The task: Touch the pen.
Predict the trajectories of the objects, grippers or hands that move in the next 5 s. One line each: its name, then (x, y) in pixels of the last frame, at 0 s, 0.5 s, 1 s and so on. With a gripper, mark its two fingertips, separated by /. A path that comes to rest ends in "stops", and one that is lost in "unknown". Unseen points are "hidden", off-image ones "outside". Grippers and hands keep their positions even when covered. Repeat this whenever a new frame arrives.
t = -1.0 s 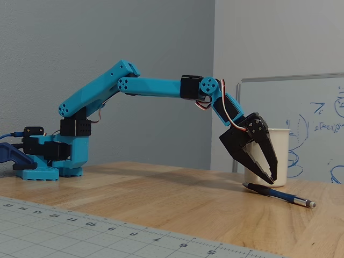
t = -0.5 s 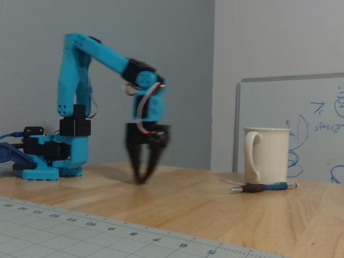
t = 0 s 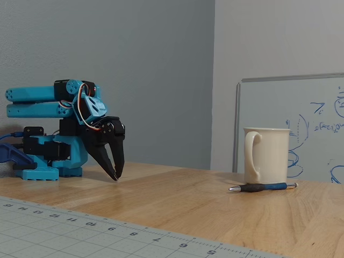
black robot gripper: (117, 180)/(119, 177) (118, 179)/(120, 176) (122, 172)/(124, 169) (142, 138)/(145, 135) (206, 134)/(209, 131) (247, 160)/(250, 156) (247, 170)/(251, 167) (248, 181)/(251, 178) (248, 185)/(251, 182) stops

